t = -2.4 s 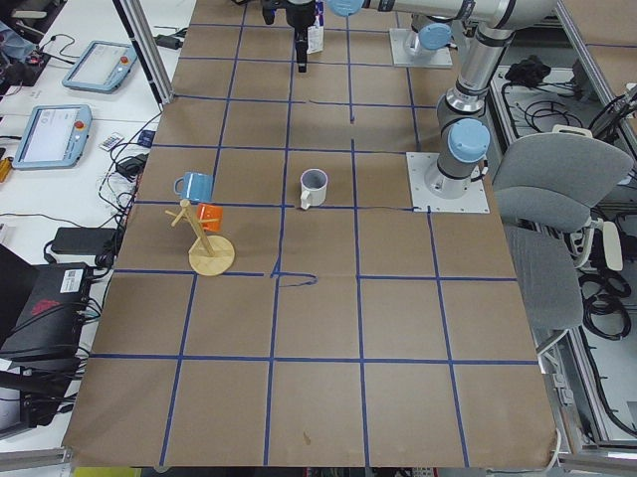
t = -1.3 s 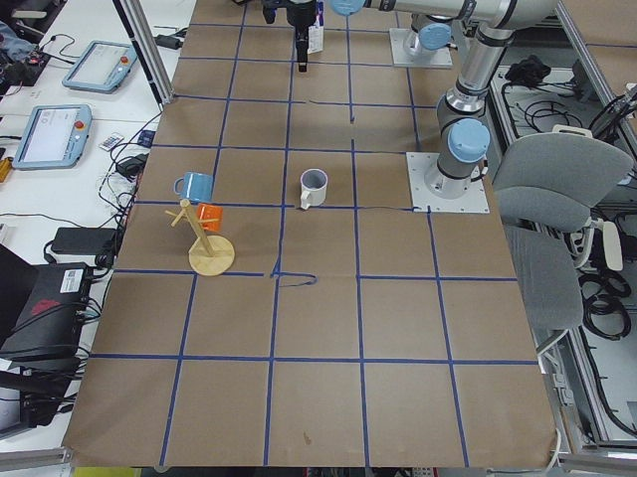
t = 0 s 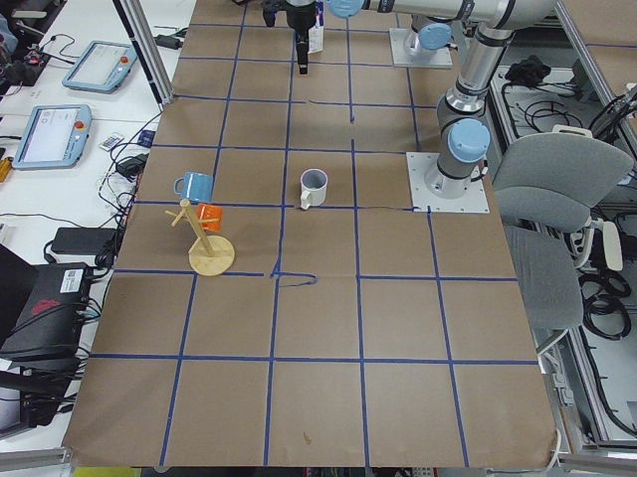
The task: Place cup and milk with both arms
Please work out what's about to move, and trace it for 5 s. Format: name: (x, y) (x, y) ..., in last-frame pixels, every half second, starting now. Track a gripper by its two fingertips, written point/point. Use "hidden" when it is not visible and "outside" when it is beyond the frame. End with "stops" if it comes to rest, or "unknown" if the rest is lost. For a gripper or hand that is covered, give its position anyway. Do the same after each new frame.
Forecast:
white mug: (314, 189) (314, 189) (314, 189) (314, 189) (314, 189) (314, 189) (314, 189) (314, 189) (313, 189) (313, 189) (305, 173)
right gripper: (304, 75)/(304, 70) (303, 75)/(303, 70) (303, 75)/(303, 70) (303, 75)/(303, 70) (304, 88)/(304, 82) (306, 103)/(306, 97) (311, 129)/(311, 123) (318, 164)/(318, 157) (316, 172)/(316, 166) (313, 176)/(312, 170) (304, 161)/(303, 155)

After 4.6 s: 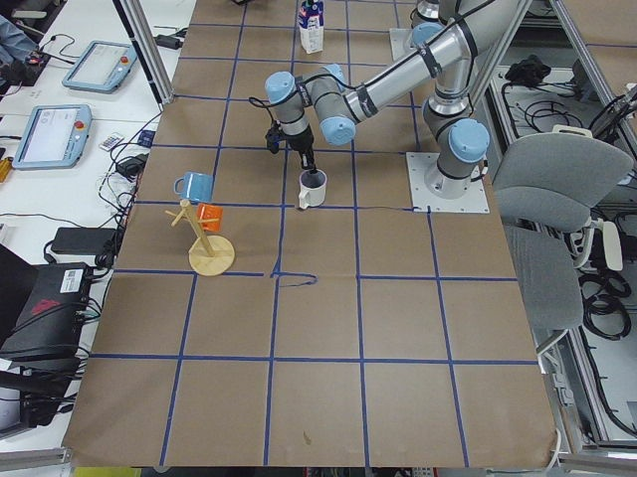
white mug: (313, 189) (303, 171) (294, 152) (286, 133) (278, 113) (270, 93) stops
blue and white milk carton: (312, 27) (312, 26) (312, 26) (310, 24) (307, 21) (305, 18) (293, 25) (279, 34) (266, 43) (262, 51) (263, 58)
right gripper: (313, 177)/(312, 171) (303, 158)/(302, 153) (293, 139)/(292, 134) (284, 121)/(284, 116) (276, 102)/(276, 98) (268, 83)/(268, 79) (269, 81)/(269, 77) (272, 82)/(271, 78) (275, 83)/(274, 79) (296, 84)/(296, 79) (297, 90)/(297, 85)
left gripper: outside outside (312, 7)/(312, 2) outside outside outside outside outside (265, 27)/(265, 22) (261, 36)/(261, 31) (263, 44)/(263, 39)

